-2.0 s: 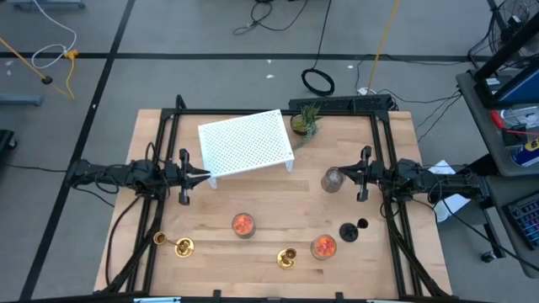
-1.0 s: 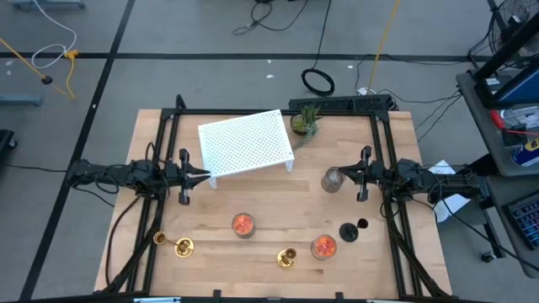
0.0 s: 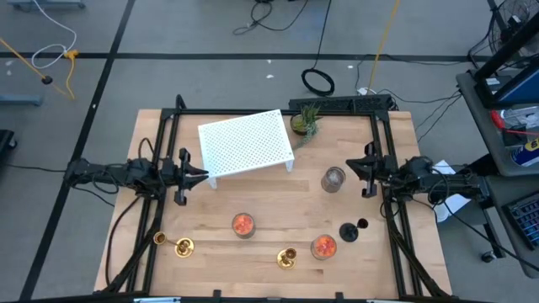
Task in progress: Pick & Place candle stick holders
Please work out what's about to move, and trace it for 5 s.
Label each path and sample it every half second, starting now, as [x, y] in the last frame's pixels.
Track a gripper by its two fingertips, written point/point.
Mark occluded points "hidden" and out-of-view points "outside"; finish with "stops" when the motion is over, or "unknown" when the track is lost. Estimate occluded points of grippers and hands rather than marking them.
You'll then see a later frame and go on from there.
gray glass holder with orange candle: [243, 226] [243, 226] [243, 226] [243, 226] [243, 226] [243, 226] [242, 226] [241, 224] [244, 214] [246, 205] [224, 155]
robot's left gripper: [209, 174]/[209, 177] [217, 171]/[216, 182] [233, 192]/[231, 202] [243, 215]/[239, 224] [243, 225]/[239, 233] [239, 231]/[235, 239] [241, 231]/[236, 239] [238, 235]/[238, 235] [241, 227]/[241, 227] [241, 216]/[241, 216] [226, 165]/[226, 165]

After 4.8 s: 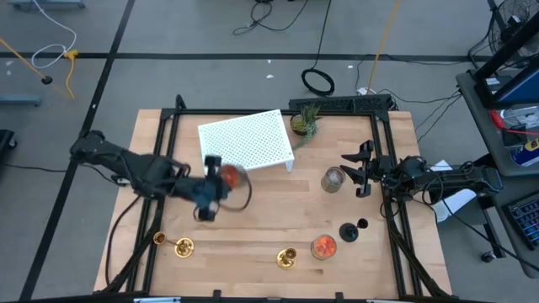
gray glass holder with orange candle: [232, 176] [219, 142] [215, 132] stops
robot's left gripper: [232, 188]/[232, 188] [221, 143]/[221, 143] [222, 134]/[222, 134] [221, 134]/[221, 135] [219, 134]/[222, 138] [221, 135]/[221, 136] [221, 141]/[222, 142] [218, 129]/[221, 132] [221, 125]/[223, 129] [217, 132]/[219, 136] [221, 143]/[222, 148]
robot's right gripper: [337, 169]/[338, 160] [337, 169]/[338, 160] [336, 169]/[337, 161] [334, 170]/[335, 162] [334, 170]/[335, 162] [334, 171]/[335, 162] [335, 170]/[336, 161] [335, 170]/[336, 161] [336, 169]/[336, 160] [322, 178]/[321, 169] [332, 187]/[333, 179]

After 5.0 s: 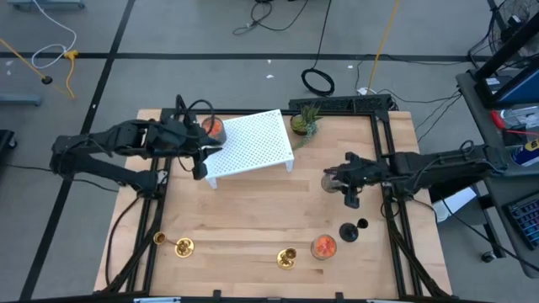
empty smoky glass holder: [333, 179] [333, 179] [333, 179] [328, 184] [310, 182] [289, 165] [275, 125] [276, 118] [273, 119] stops
robot's right gripper: [332, 187]/[333, 179] [334, 187]/[335, 179] [334, 187]/[334, 183] [327, 187]/[327, 187] [316, 196]/[316, 196] [291, 175]/[291, 175] [277, 130]/[277, 130] [276, 125]/[276, 125] [273, 124]/[273, 124] [273, 127]/[272, 124] [268, 124]/[268, 120]

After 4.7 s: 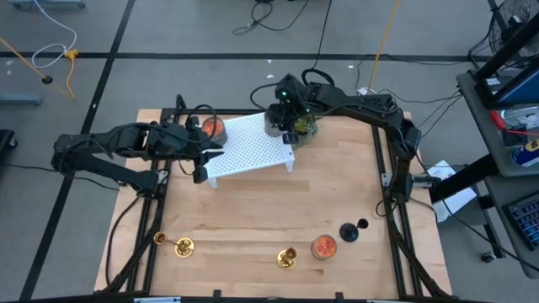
clear glass holder with orange candle: [323, 247] [323, 247] [323, 247] [323, 247] [323, 247] [324, 246] [325, 245] [327, 245] [328, 244] [329, 243] [324, 235]
robot's left gripper: [223, 147]/[223, 152] [223, 147]/[223, 152] [223, 150]/[223, 155] [223, 162]/[223, 167] stops
robot's right gripper: [272, 127]/[271, 123] [268, 124]/[267, 120] [272, 136]/[272, 132] [305, 203]/[303, 198] [330, 231]/[330, 227] [325, 235]/[325, 231] [326, 234]/[326, 232] [326, 233]/[326, 232] [326, 234]/[326, 231] [327, 235]/[326, 231] [322, 224]/[322, 224]

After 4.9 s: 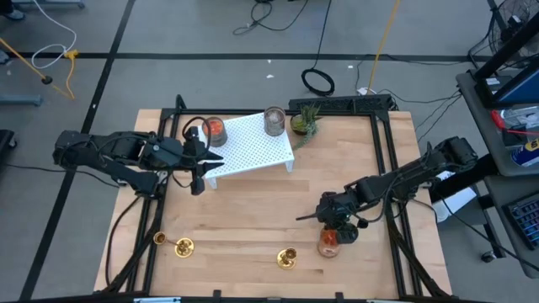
clear glass holder with orange candle: [329, 242] [304, 211] [285, 189] [279, 180] [277, 188] [276, 194] [277, 195] [281, 200] [283, 203] [282, 202] [278, 199]
robot's left gripper: [223, 159]/[224, 163] [228, 159]/[228, 164] [252, 174]/[251, 179] [266, 188]/[263, 198] [277, 191]/[273, 202] [278, 194]/[273, 204] [275, 200]/[272, 203] [273, 199]/[272, 202] [270, 203]/[269, 205] [265, 209]/[264, 211] [257, 210]/[256, 212]
robot's right gripper: [324, 227]/[324, 226] [304, 193]/[304, 193] [286, 170]/[286, 170] [282, 169]/[282, 169] [282, 176]/[282, 176] [278, 183]/[278, 183] [277, 185]/[277, 185] [280, 187]/[280, 186] [282, 191]/[282, 191] [281, 187]/[281, 187] [276, 187]/[276, 187]

